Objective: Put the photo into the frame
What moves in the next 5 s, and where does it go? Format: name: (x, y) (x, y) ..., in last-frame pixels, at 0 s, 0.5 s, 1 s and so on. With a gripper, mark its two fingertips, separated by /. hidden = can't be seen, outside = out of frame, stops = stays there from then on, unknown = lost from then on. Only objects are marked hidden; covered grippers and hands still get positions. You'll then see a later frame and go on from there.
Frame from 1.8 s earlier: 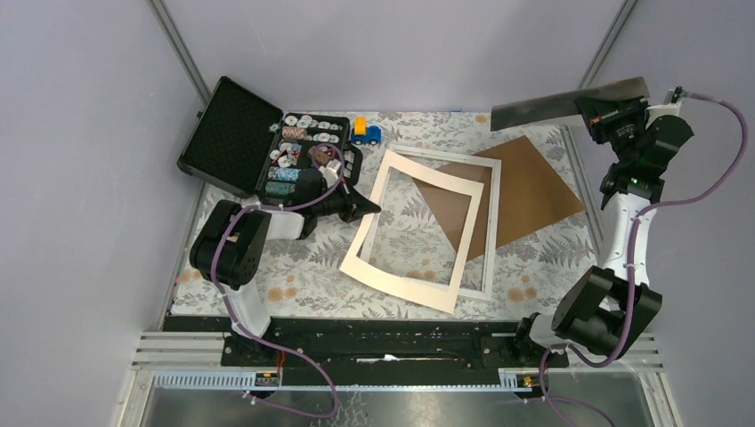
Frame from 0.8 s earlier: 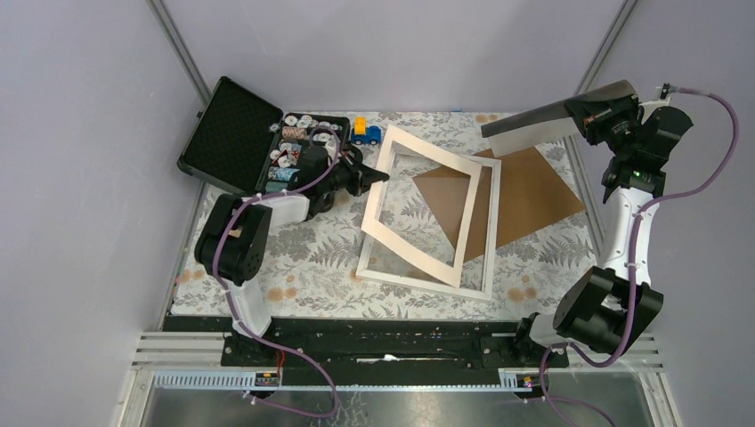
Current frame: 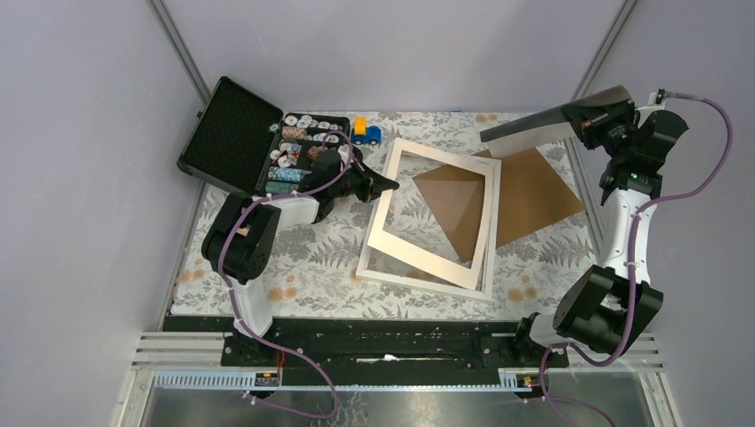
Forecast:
photo sheet with white back: (556, 121) (554, 123) (554, 123) (554, 123) (554, 122) (552, 122) (543, 114) (518, 89) (492, 116) (463, 160) (438, 210)
robot's left gripper: (398, 184)/(398, 184) (397, 190)/(397, 189) (398, 200)/(402, 196) (407, 200)/(416, 197) (394, 182)/(424, 185) (370, 194)/(401, 199) (360, 213)/(388, 211) (363, 200)/(382, 196) (344, 182)/(368, 181) (305, 194)/(335, 187) (285, 203)/(318, 195)
robot's right gripper: (565, 107)/(565, 107) (564, 109)/(564, 109) (563, 110)/(563, 110) (563, 110)/(563, 110) (563, 111)/(563, 111) (561, 111)/(561, 111) (561, 106)/(561, 106) (525, 72)/(525, 72) (509, 81)/(509, 81) (441, 181)/(441, 181) (427, 239)/(427, 239)

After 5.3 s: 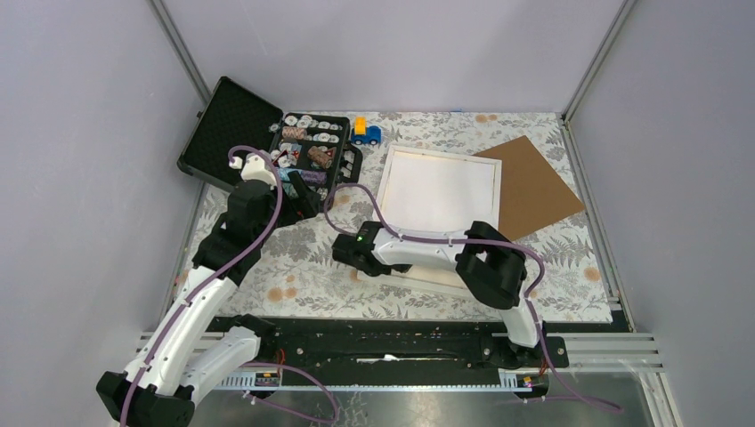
robot's left gripper: (285, 203)/(317, 194) (286, 203)/(319, 195) (287, 203)/(319, 195) (288, 204)/(320, 196) (292, 205)/(324, 199) (344, 240)/(371, 238) (354, 253)/(382, 255) (355, 256)/(380, 259) (353, 265)/(376, 266) (334, 252)/(364, 251) (357, 243)/(381, 242)
robot's right gripper: (423, 249)/(423, 249) (419, 247)/(419, 247) (419, 244)/(419, 244) (411, 262)/(426, 236) (402, 270)/(422, 242) (436, 241)/(469, 236) (480, 248)/(510, 262) (474, 263)/(499, 277) (468, 270)/(486, 282) (459, 273)/(478, 288) (466, 221)/(493, 237)

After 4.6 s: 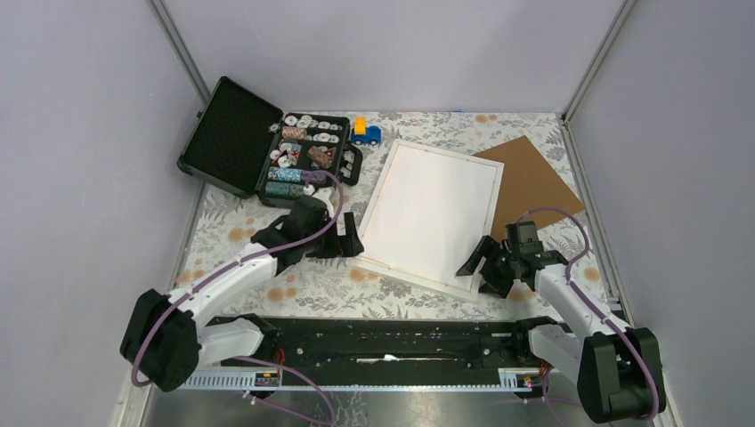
cream mat border: (433, 213) (433, 213) (433, 213) (433, 213) (431, 213) (412, 213) stops
photo sheet with white back: (433, 213) (433, 213) (433, 213) (433, 213) (431, 213) (412, 213) stops
white picture frame: (433, 215) (433, 215) (433, 215) (433, 215) (431, 215) (412, 214) stops
brown backing board: (497, 195) (497, 195) (497, 195) (497, 195) (497, 195) (497, 195) (497, 195) (497, 195) (496, 195) (488, 191) (480, 187)
robot's left gripper: (333, 250)/(363, 249) (360, 244)/(384, 243) (379, 251)/(403, 251) (426, 244)/(452, 250) (393, 244)/(421, 248) (418, 240)/(446, 248) (478, 231)/(503, 247) (489, 239)/(515, 249) stops
robot's right gripper: (458, 273)/(477, 289) (469, 210)/(496, 226) (543, 199)/(558, 226) (545, 188)/(562, 213) (486, 201)/(498, 213) (463, 200)/(487, 213) (567, 182)/(587, 206) (569, 186)/(586, 211) (571, 185)/(586, 210) (570, 178)/(582, 198) (562, 167)/(566, 184)

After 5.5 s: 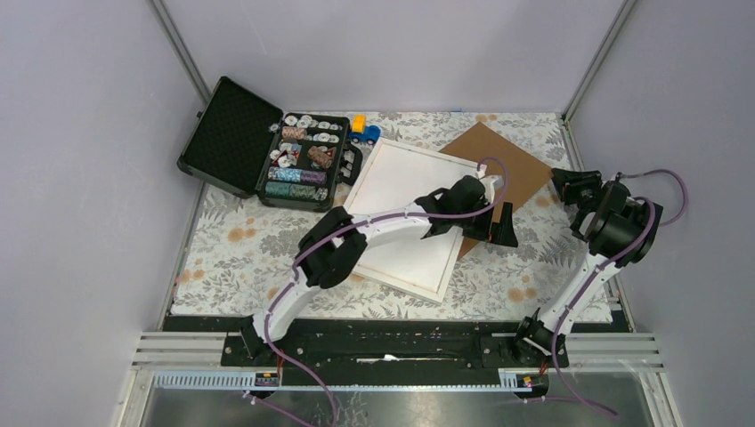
brown backing board: (473, 184) (476, 179) (479, 173) (481, 171) (481, 171) (481, 171) (490, 177) (528, 185) (550, 173) (475, 157) (391, 179)
robot's left gripper: (491, 237)/(517, 243) (476, 207)/(505, 215) (456, 221)/(485, 236) (492, 218)/(515, 245) (492, 201)/(508, 226) (490, 202)/(495, 215) (496, 205)/(496, 205) (540, 206)/(540, 206) (558, 192)/(558, 192) (464, 144)/(464, 144) (354, 156)/(354, 156)
robot's right gripper: (555, 168)/(554, 175) (552, 168)/(552, 168) (558, 155)/(558, 155) (559, 154)/(559, 154) (558, 155)/(558, 155) (558, 155)/(558, 155) (564, 143)/(563, 159) (607, 105)/(627, 135) (621, 78)/(647, 108) (593, 70)/(602, 94) (468, 159)/(478, 179)

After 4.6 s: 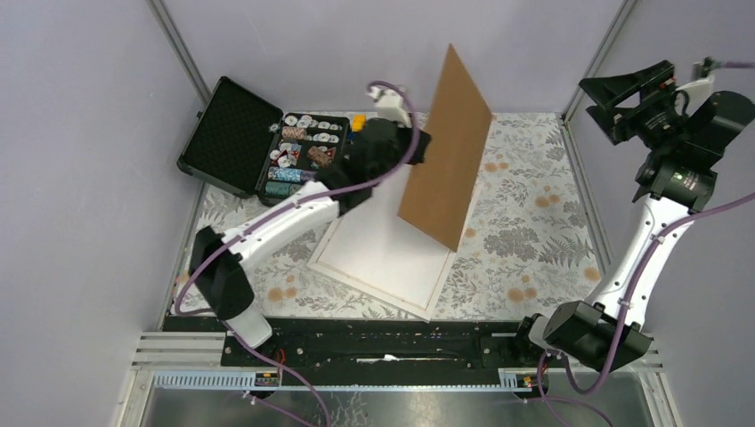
brown backing board: (446, 152) (386, 183) (395, 187) (395, 192) (395, 195) (428, 206) (428, 221) (427, 221) (420, 213) (412, 211) (408, 212)
robot's left gripper: (430, 136)/(430, 136) (349, 164)/(349, 164) (350, 162)/(350, 162) (347, 169)/(347, 169) (338, 180)/(345, 171) (307, 220)/(331, 211) (313, 248)/(334, 235) (328, 256)/(344, 242) stops
robot's right gripper: (581, 81)/(588, 106) (457, 181)/(468, 202) (445, 190)/(448, 209) (440, 191)/(437, 203) (438, 197)/(438, 197) (464, 207)/(464, 207) (464, 217)/(464, 217) (463, 216)/(463, 216) (455, 209)/(455, 209) (445, 205)/(445, 205) (438, 211)/(438, 211)

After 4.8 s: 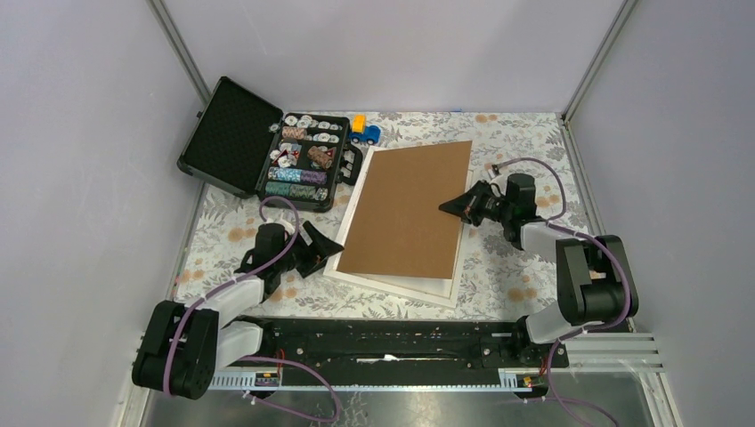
robot's right gripper: (440, 207)/(440, 207) (437, 215)/(440, 219) (438, 218)/(461, 229) (454, 218)/(482, 226) (450, 222)/(471, 229) (449, 234)/(458, 239) (442, 235)/(457, 241) (443, 240)/(468, 246) (443, 242)/(464, 247) (439, 229)/(463, 234) (434, 232)/(458, 239)

